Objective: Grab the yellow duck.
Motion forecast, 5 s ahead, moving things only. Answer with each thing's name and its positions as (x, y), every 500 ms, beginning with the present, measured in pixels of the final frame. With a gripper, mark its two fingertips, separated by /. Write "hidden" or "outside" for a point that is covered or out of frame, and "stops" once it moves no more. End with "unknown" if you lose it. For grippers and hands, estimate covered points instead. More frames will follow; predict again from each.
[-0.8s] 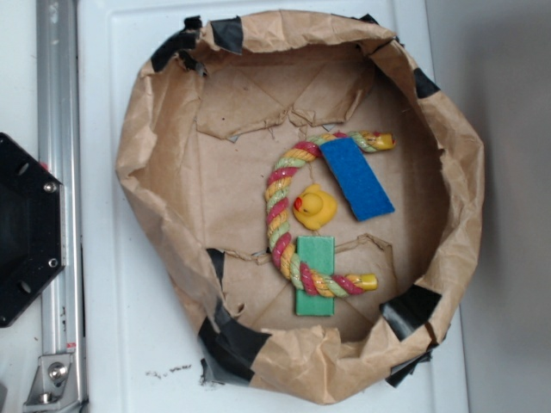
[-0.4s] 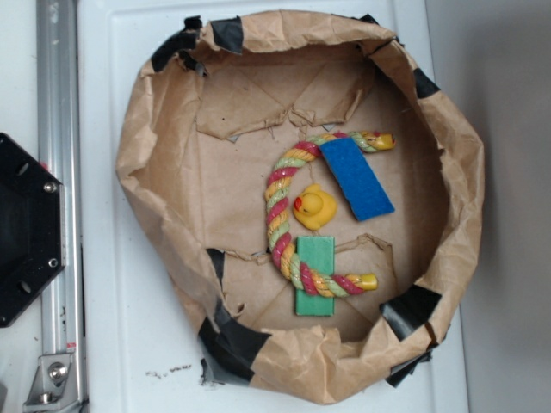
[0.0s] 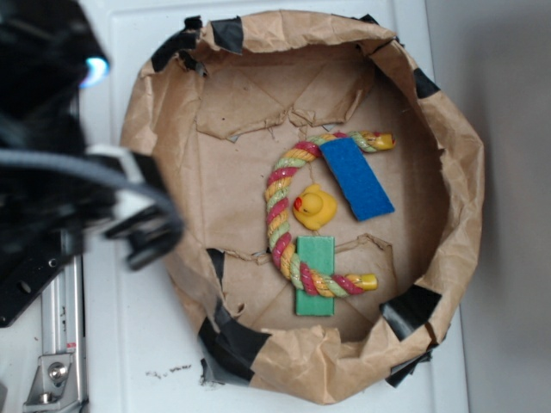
yellow rubber duck: (314, 206) (314, 206) (314, 206) hidden hidden (314, 206) (314, 206) (313, 204) (311, 202) hidden (313, 187)
multicolored twisted rope: (320, 213) (320, 213) (320, 213) (320, 213) (320, 213) (320, 213) (320, 213) (320, 217) (320, 225) (316, 229) (313, 218)
green rectangular block: (315, 276) (315, 276) (315, 276) (315, 276) (315, 276) (315, 276) (315, 276) (313, 282) (311, 292) (305, 298) (305, 298)
blue rectangular sponge: (356, 179) (356, 179) (356, 179) (356, 179) (356, 179) (356, 179) (356, 179) (359, 179) (361, 179) (371, 176) (363, 168)
black robot gripper: (121, 196)/(76, 99) (231, 192)/(191, 110) (303, 197)/(268, 126) (309, 204)/(277, 138) (311, 203)/(280, 140) (314, 198)/(288, 148) (329, 203)/(311, 165) (338, 220)/(319, 173) (337, 240)/(316, 178) (328, 242)/(310, 178) (327, 212)/(308, 158)

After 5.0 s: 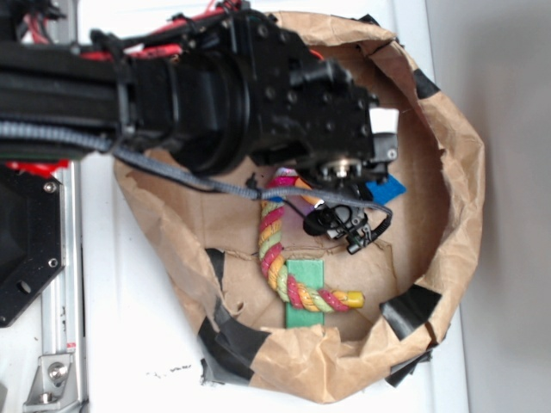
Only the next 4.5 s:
yellow rubber duck: (313, 187) (314, 187) (315, 188) (316, 188) (317, 189) (324, 193) (322, 196) (313, 196) (296, 175) (266, 132)
blue rectangular sponge: (363, 168) (364, 168) (366, 170) (369, 171) (371, 173) (381, 176) (378, 180) (373, 182) stops
black robot gripper: (327, 212)/(308, 158) (325, 212)/(310, 166) (330, 216)/(309, 163) (334, 221)/(308, 159) (339, 225)/(307, 156) (342, 216)/(316, 164) (333, 211)/(315, 178) (324, 211)/(306, 178) (308, 192)/(288, 154) (278, 152)/(257, 108)

